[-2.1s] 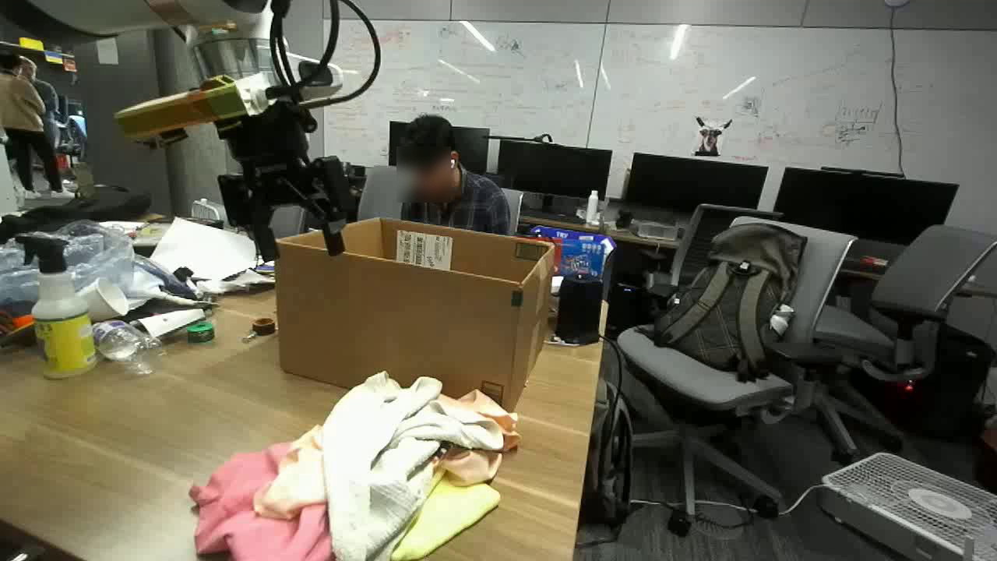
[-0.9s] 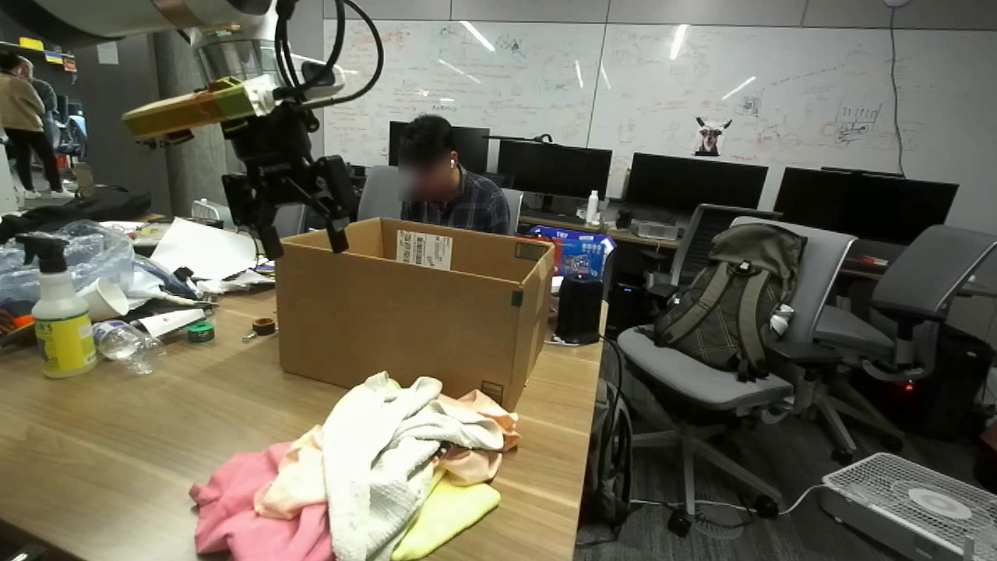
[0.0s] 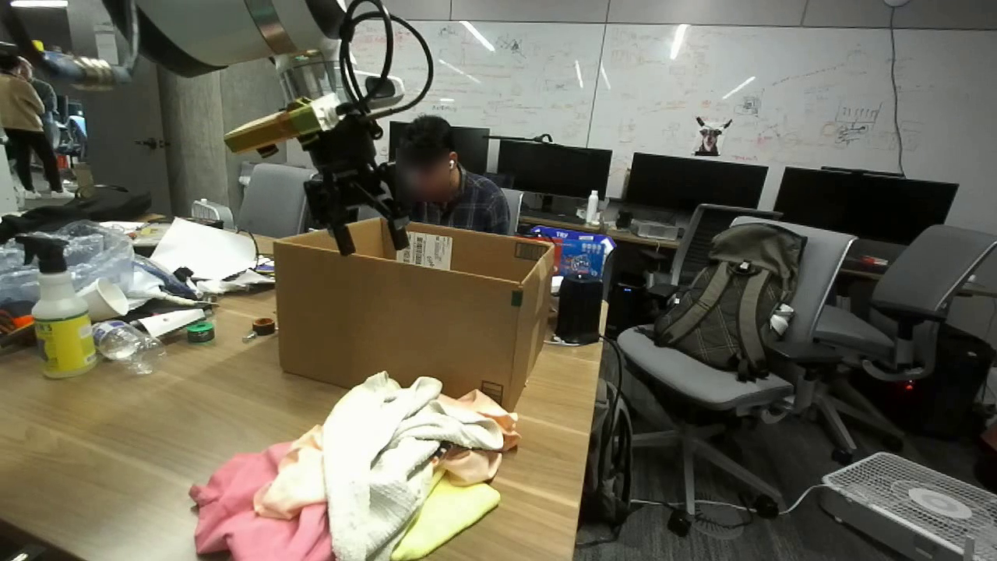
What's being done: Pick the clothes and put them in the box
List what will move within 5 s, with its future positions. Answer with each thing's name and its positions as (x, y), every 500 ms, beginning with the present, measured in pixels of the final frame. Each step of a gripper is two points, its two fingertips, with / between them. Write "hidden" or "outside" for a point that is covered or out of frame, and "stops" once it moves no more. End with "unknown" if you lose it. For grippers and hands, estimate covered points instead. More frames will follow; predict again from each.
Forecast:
gripper: (402, 247)/(352, 254) (422, 271)/(368, 279) (463, 290)/(404, 296) (492, 315)/(431, 317) (488, 329)/(427, 332) (477, 354)/(416, 358) (449, 386)/(393, 386) (442, 401)/(388, 402) (447, 413)/(395, 412) (444, 422)/(394, 419) (429, 427)/(409, 426)

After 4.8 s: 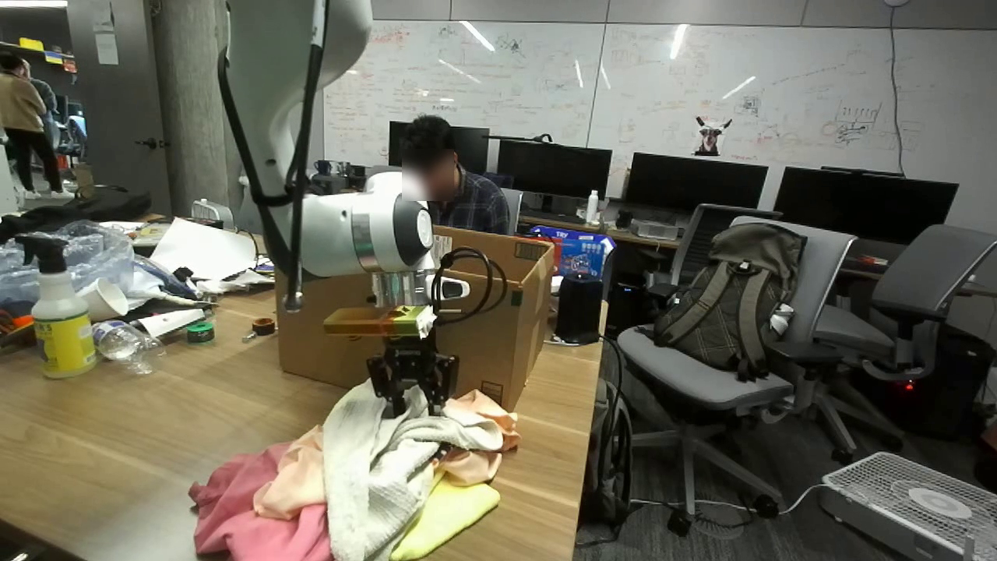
white towel: (389, 460) (389, 458) (389, 441) (387, 384) (361, 320) (325, 254) (277, 201) (286, 179) (308, 175) (350, 176) (377, 181)
gripper: (435, 427)/(402, 425) (421, 423)/(417, 422) (415, 381)/(412, 380) (397, 311)/(394, 310) (366, 259)/(363, 258) (328, 196)/(325, 195) (283, 144)/(280, 143) (286, 122)/(284, 120) (312, 120)/(311, 118) (357, 125)/(357, 123) (388, 133)/(388, 131)

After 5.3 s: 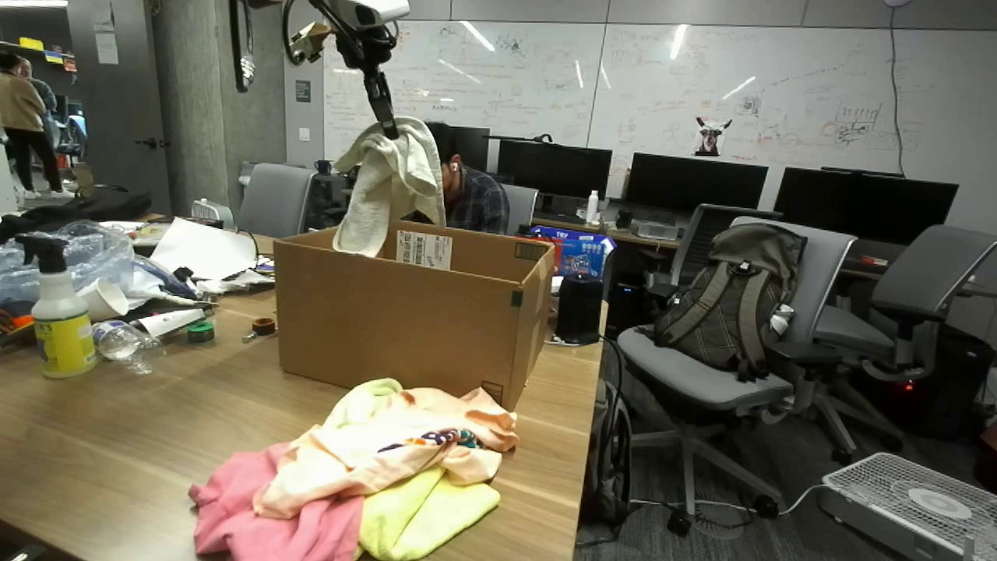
gripper: (394, 138)/(394, 137) (390, 148)/(389, 141) (388, 173)/(378, 164) (407, 209)/(392, 204) (416, 242)/(396, 239) (419, 274)/(386, 271) (425, 305)/(378, 299) (442, 325)/(395, 319) (452, 350)/(404, 339) (460, 372)/(410, 357) (455, 386)/(400, 373)

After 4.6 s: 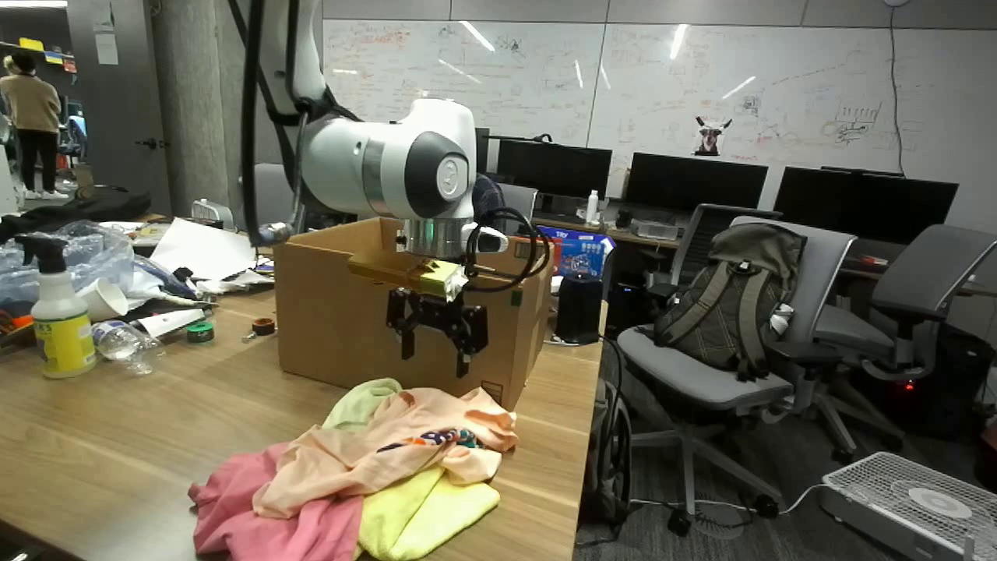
peach printed shirt: (393, 447) (393, 447) (393, 447) (393, 447) (393, 447) (393, 447) (393, 445) (393, 444) (394, 433) (384, 395) (369, 348)
gripper: (460, 374)/(410, 359) (454, 389)/(398, 377) (454, 407)/(396, 402) (438, 423)/(382, 421) (438, 434)/(384, 428) (450, 434)/(398, 426) (441, 435)/(403, 430) (427, 427)/(421, 426) (422, 382)/(419, 381) (407, 313)/(403, 313) (382, 255)/(379, 254)

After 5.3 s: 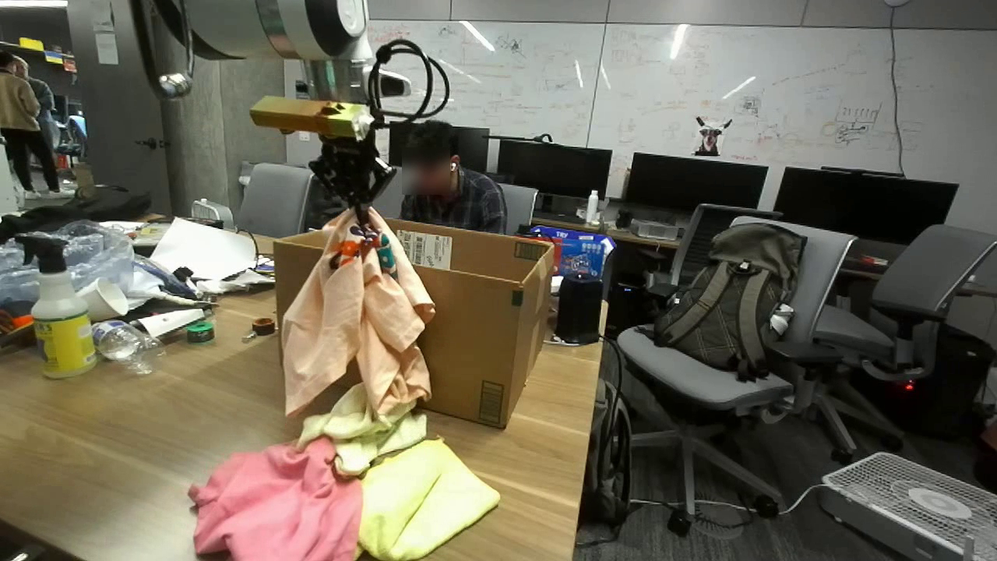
peach printed shirt: (357, 316) (313, 283) (269, 232) (268, 200) (280, 176) (278, 152) (279, 130) (300, 126) (323, 135) (348, 180) (373, 225)
gripper: (363, 224)/(360, 224) (321, 186)/(317, 185) (277, 134)/(274, 134) (283, 109)/(281, 108) (289, 89)/(288, 88) (282, 66)/(280, 64) (282, 43)/(280, 42) (291, 32)/(290, 30) (333, 38)/(332, 37) (357, 44)/(356, 43) (379, 49)/(378, 47)

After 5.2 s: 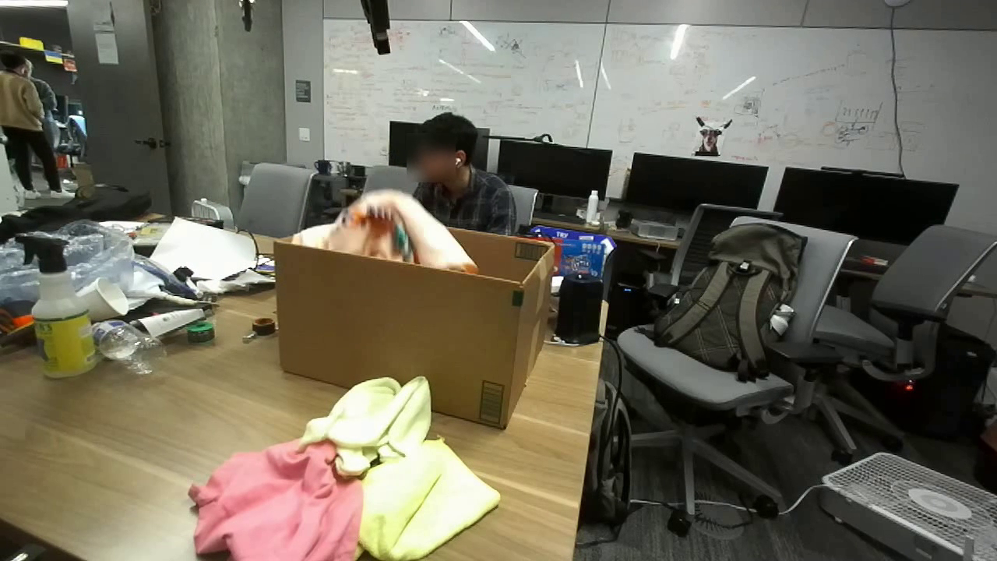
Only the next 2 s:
gripper: (386, 53)/(383, 47) (390, 57)/(382, 46) (390, 69)/(375, 61) (419, 81)/(394, 76) (447, 103)/(410, 101)

